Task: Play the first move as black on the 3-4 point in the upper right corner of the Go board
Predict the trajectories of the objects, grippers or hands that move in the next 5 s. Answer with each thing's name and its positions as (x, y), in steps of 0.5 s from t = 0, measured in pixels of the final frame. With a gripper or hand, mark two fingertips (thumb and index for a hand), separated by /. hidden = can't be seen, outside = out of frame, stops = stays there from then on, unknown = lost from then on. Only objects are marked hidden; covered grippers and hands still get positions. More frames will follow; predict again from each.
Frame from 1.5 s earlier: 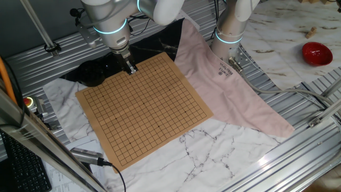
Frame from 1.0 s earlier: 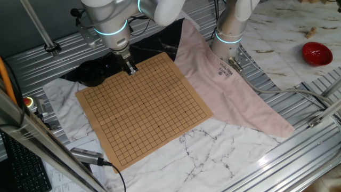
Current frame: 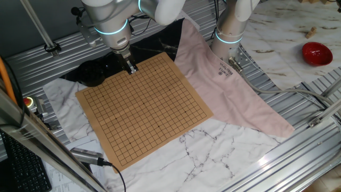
human hand: outside outside outside outside outside (327, 20)/(316, 21) (313, 38)/(307, 36) (313, 37)/(307, 37) (326, 23)/(320, 22) outside outside
gripper: (131, 72)/(131, 72) (130, 72)/(130, 72) (129, 72)/(129, 72) (125, 69)/(125, 69) (118, 65)/(118, 65) (113, 64)/(113, 64) (109, 65)/(109, 65) stops

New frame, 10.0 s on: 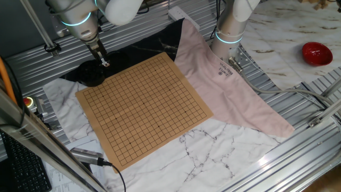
gripper: (107, 64)/(107, 64) (107, 65)/(107, 65) (106, 64)/(106, 64) (99, 64)/(99, 64) (97, 67)/(97, 67) (95, 69)/(95, 69) (94, 71)/(94, 71) stops

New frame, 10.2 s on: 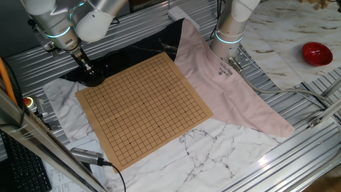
black Go stone: hidden hidden (91, 72) (91, 71) (90, 70) (90, 69) (89, 71) (86, 77) (85, 82) (86, 86) (88, 85)
gripper: (93, 73)/(91, 71) (92, 73)/(91, 71) (91, 72)/(91, 72) (89, 70)/(89, 69) (89, 69)/(89, 68) (90, 68)/(89, 68) (89, 70)/(89, 70) (86, 77)/(86, 76) (84, 81)/(84, 81) (86, 85)/(86, 85) (89, 85)/(89, 84)

